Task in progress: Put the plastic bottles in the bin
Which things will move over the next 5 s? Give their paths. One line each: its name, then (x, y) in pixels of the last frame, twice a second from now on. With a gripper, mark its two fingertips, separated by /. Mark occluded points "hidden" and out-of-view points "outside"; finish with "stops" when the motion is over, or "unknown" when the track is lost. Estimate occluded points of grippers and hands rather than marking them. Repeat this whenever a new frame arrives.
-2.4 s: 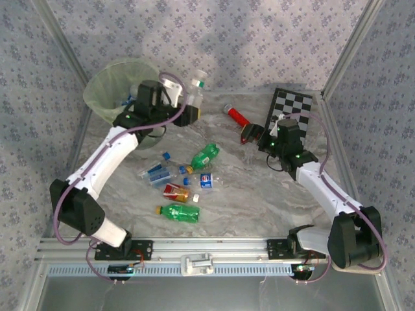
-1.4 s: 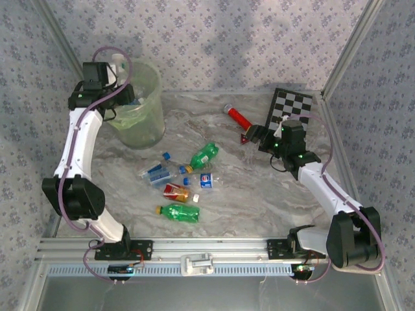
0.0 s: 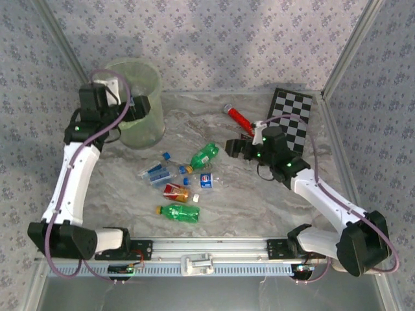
green bottle with yellow cap: (179, 213) (179, 213) (179, 213) (179, 213) (177, 211) (185, 188) (201, 151) (197, 138) (192, 138) (191, 136) (160, 100)
robot's left gripper: (122, 106)/(145, 101) (135, 148)/(154, 140) (132, 158)/(150, 147) (131, 160)/(149, 149) (130, 160)/(148, 149) (134, 154)/(150, 142) (160, 147)/(176, 138) (176, 140)/(191, 132) (186, 137)/(195, 132) (186, 134)/(194, 131) (159, 89)/(171, 87)
robot's right gripper: (227, 143)/(246, 144) (192, 190)/(207, 174) (179, 218)/(187, 196) (182, 219)/(188, 198) (185, 217)/(189, 202) (185, 200)/(189, 189) (204, 164)/(213, 157) (197, 151)/(206, 145) (190, 151)/(198, 145) (185, 155)/(201, 142) (201, 148)/(219, 138)

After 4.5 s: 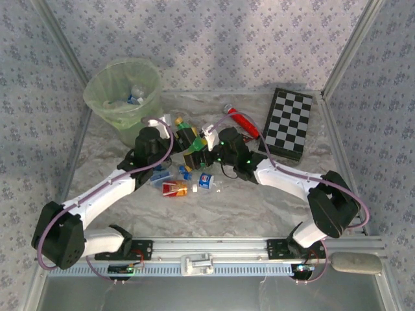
green bottle with yellow cap: (191, 136) (160, 100) (138, 82) (128, 88) hidden (134, 100) stops
green bottle with yellow cap: (201, 158) (202, 158) (203, 157) (203, 157) (203, 157) (203, 157) (203, 157) (206, 161) (207, 160) (207, 146) (197, 120)
robot's left gripper: (186, 135)/(194, 131) (160, 89)/(171, 87) (119, 77)/(133, 75) (115, 86)/(134, 84) (115, 89)/(141, 85) (163, 132)/(184, 134) (191, 143)/(206, 148) (199, 153)/(215, 161) (199, 159)/(213, 167) (201, 156)/(210, 161) (196, 121)/(207, 127)
robot's right gripper: (185, 155)/(201, 142) (200, 148)/(219, 138) (224, 138)/(244, 135) (229, 140)/(249, 138) (228, 142)/(248, 141) (226, 145)/(245, 145) (229, 146)/(248, 148) (242, 148)/(263, 152) (242, 149)/(263, 152) (242, 149)/(263, 153) (240, 148)/(259, 152)

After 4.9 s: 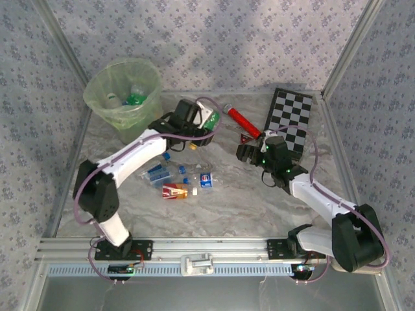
green bottle with yellow cap: (206, 128) (161, 87) (125, 78) (127, 84) (125, 88) (123, 92) (121, 95) stops
clear Pepsi bottle: (204, 180) (204, 180) (204, 180) (204, 180) (204, 180) (204, 180) (204, 180) (206, 180) (208, 178) (210, 171) (209, 146)
robot's left gripper: (199, 128)/(209, 135) (155, 88)/(169, 92) (114, 79)/(130, 80) (114, 86)/(134, 85) (112, 85)/(138, 81) (144, 113)/(166, 110) (151, 136)/(170, 130) (152, 141)/(170, 134) (153, 141)/(171, 133) (160, 143)/(177, 135) (179, 143)/(194, 135)
robot's right gripper: (240, 148)/(260, 152) (239, 148)/(259, 152) (239, 148)/(259, 152) (240, 148)/(259, 152) (238, 149)/(258, 153) (213, 166)/(232, 155) (204, 187)/(217, 168) (203, 188)/(213, 172) (207, 188)/(215, 177) (212, 178)/(219, 171) (206, 154)/(215, 150)

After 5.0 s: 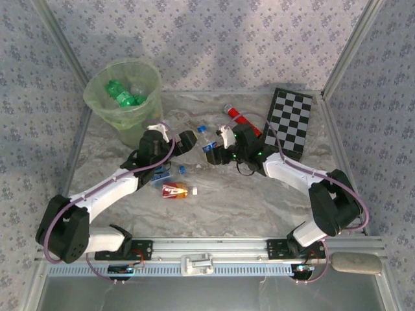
clear Pepsi bottle: (209, 146) (208, 141) (201, 144) (197, 138) (178, 109) (160, 81) (150, 73) (147, 80) (144, 86) stops
robot's left gripper: (179, 143)/(194, 135) (189, 139)/(203, 131) (193, 139)/(207, 131) (198, 137)/(205, 133) (193, 126)/(201, 123) (167, 71)/(178, 69) (120, 59)/(132, 55) (126, 74)/(139, 67) (118, 69)/(138, 59) (147, 113)/(168, 111) (171, 157)/(191, 159)
robot's right gripper: (206, 154)/(215, 151) (203, 148)/(211, 145) (197, 152)/(204, 149) (196, 152)/(202, 149) (195, 150)/(208, 141) (205, 152)/(221, 143) (210, 149)/(228, 141) (212, 149)/(230, 141) (212, 149)/(231, 141) (212, 149)/(230, 142) (214, 146)/(234, 142)

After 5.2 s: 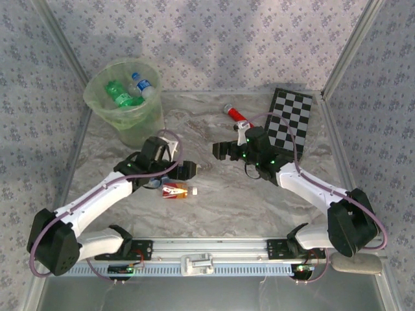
amber bottle with red label: (179, 191) (179, 191) (179, 192) (178, 194) (177, 195) (180, 194) (180, 197) (180, 199) (180, 201) (181, 196) (183, 170)
robot's left gripper: (174, 165)/(194, 168) (171, 181)/(192, 185) (169, 188)/(190, 192) (170, 191)/(191, 196) (164, 192)/(186, 198) (170, 191)/(192, 195) (172, 184)/(193, 191) (169, 190)/(189, 201) (168, 200)/(188, 209) (174, 197)/(184, 201) (177, 173)/(187, 175)
robot's right gripper: (215, 145)/(234, 142) (217, 143)/(237, 141) (218, 142)/(238, 140) (218, 141)/(238, 140) (219, 143)/(238, 142) (220, 146)/(239, 145) (220, 147)/(239, 146) (220, 147)/(239, 146) (220, 146)/(239, 145) (222, 147)/(241, 146) (226, 154)/(245, 154)

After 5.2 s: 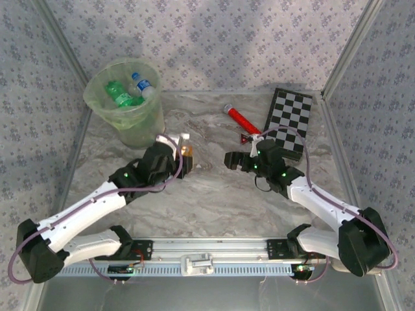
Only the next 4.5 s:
amber bottle with red label: (184, 154) (156, 96) (144, 78) (139, 86) (138, 93) stops
clear water bottle with blue cap: hidden (166, 176) (166, 176) (166, 176) (166, 176) (166, 176) (166, 176) (166, 176) (169, 178) (174, 181)
robot's left gripper: (179, 156)/(190, 158) (151, 97)/(163, 97) (131, 71)/(144, 71) (134, 86)/(149, 88) (122, 83)/(150, 84) (143, 136)/(166, 135) (147, 159)/(168, 156) (148, 172)/(169, 169) (155, 179)/(177, 179) (165, 180)/(183, 183)
robot's right gripper: (227, 156)/(246, 157) (228, 156)/(247, 157) (227, 156)/(246, 157) (227, 155)/(246, 156) (224, 153)/(244, 154) (220, 152)/(239, 152) (215, 153)/(233, 155) stops

